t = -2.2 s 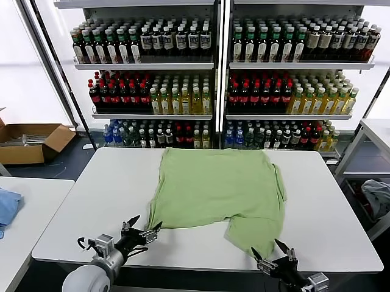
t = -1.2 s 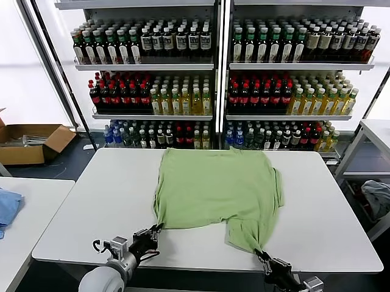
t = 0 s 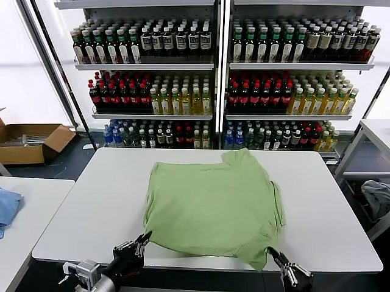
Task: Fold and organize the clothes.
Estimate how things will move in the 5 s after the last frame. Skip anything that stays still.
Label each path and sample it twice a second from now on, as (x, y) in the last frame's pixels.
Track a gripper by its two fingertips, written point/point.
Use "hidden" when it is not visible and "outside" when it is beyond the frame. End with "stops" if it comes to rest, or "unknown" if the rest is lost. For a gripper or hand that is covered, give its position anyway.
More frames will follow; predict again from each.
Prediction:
light green shirt: (216, 208) (216, 196) (216, 193) (216, 192) (216, 192) (215, 199) (213, 213) (213, 217) (213, 220) (213, 224) (213, 224)
robot's left gripper: (153, 226)/(154, 227) (157, 198)/(158, 198) (150, 191)/(158, 192) (144, 207)/(164, 210) (150, 213)/(161, 215) (151, 219)/(153, 219) (140, 241)/(141, 242) (123, 234)/(138, 238) (124, 210)/(145, 216) (132, 191)/(151, 196) (140, 185)/(158, 188)
robot's right gripper: (269, 229)/(267, 229) (269, 191)/(268, 191) (274, 190)/(264, 192) (281, 218)/(263, 221) (276, 223)/(270, 223) (274, 230)/(272, 230) (282, 256)/(278, 257) (306, 232)/(288, 235) (292, 188)/(273, 192) (271, 171)/(254, 175) (256, 169)/(239, 172)

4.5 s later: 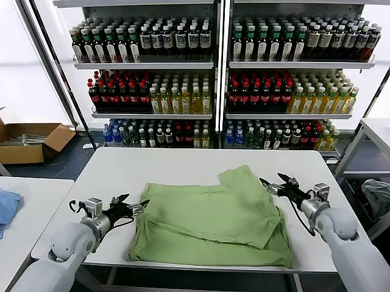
light green shirt: (213, 224) (213, 224) (213, 224) (213, 224) (213, 223) (213, 226) (212, 235) (212, 239) (212, 239) (207, 238) (195, 235)
robot's left gripper: (132, 192)/(151, 197) (139, 184)/(157, 188) (149, 186)/(160, 189) (158, 189)/(159, 189) (154, 183)/(155, 184) (149, 189)/(150, 189) (144, 219)/(146, 220) (127, 221)/(142, 224) (127, 229)/(150, 229) (137, 234)/(151, 233) (146, 235)/(148, 235)
robot's right gripper: (272, 171)/(255, 175) (257, 169)/(240, 172) (244, 173)/(234, 176) (238, 173)/(237, 173) (242, 167)/(241, 167) (257, 178)/(255, 178) (270, 214)/(267, 214) (309, 216)/(291, 217) (327, 226)/(302, 226) (330, 225)/(305, 225) (326, 219)/(301, 220)

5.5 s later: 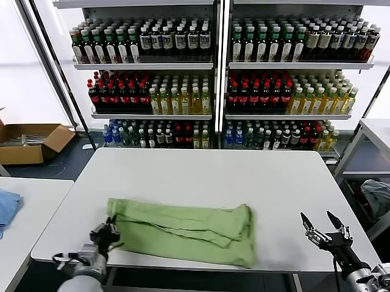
light green shirt: (183, 232) (137, 218) (150, 220) (159, 224) (161, 224) (161, 224) (161, 224) (165, 224) (134, 219) (102, 213) (71, 207)
robot's left gripper: (110, 209)/(111, 209) (76, 177)/(78, 177) (131, 179)/(133, 179) (178, 206)/(180, 206) (195, 218)/(209, 220) (143, 199)/(165, 199) (127, 207)/(148, 206) (139, 215)/(151, 215) (138, 217)/(140, 216) (58, 201)/(60, 200) (56, 184)/(58, 184)
robot's right gripper: (323, 213)/(298, 213) (317, 211)/(293, 212) (315, 210)/(291, 212) (318, 214)/(293, 215) (316, 216)/(292, 216) (309, 216)/(285, 217) (317, 216)/(293, 217) (326, 210)/(302, 211) (324, 207)/(300, 209) (317, 205)/(293, 208) (314, 207)/(291, 210)

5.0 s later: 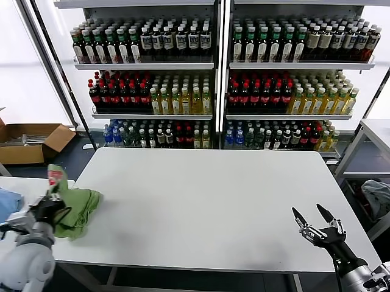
light green shirt: (71, 207) (120, 202) (164, 204) (191, 205) (199, 206) (199, 206) (196, 206) (213, 208) (231, 209) stops
robot's left gripper: (56, 184)/(58, 184) (147, 185)/(150, 185) (194, 195)/(196, 195) (219, 194)/(224, 193) (198, 178)/(214, 176) (163, 172)/(184, 170) (154, 173)/(175, 171) (152, 175)/(173, 172) (155, 177)/(176, 174) (140, 170)/(164, 170) (124, 177)/(149, 180)
robot's right gripper: (314, 207)/(291, 210) (317, 215)/(293, 217) (305, 214)/(281, 216) (294, 207)/(271, 210) (283, 204)/(261, 206) (248, 211)/(228, 214) (227, 211)/(217, 213) (244, 213)/(242, 213) (274, 201)/(264, 204) (300, 196)/(276, 201) (321, 202)/(295, 206)

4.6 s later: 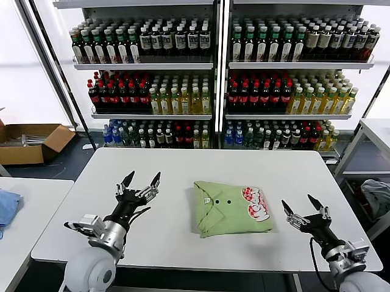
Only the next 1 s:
robot's left gripper: (136, 171)/(160, 171) (121, 179)/(146, 182) (110, 182)/(135, 186)
robot's right gripper: (305, 197)/(281, 202) (323, 203)/(296, 207) (333, 208)/(305, 210)

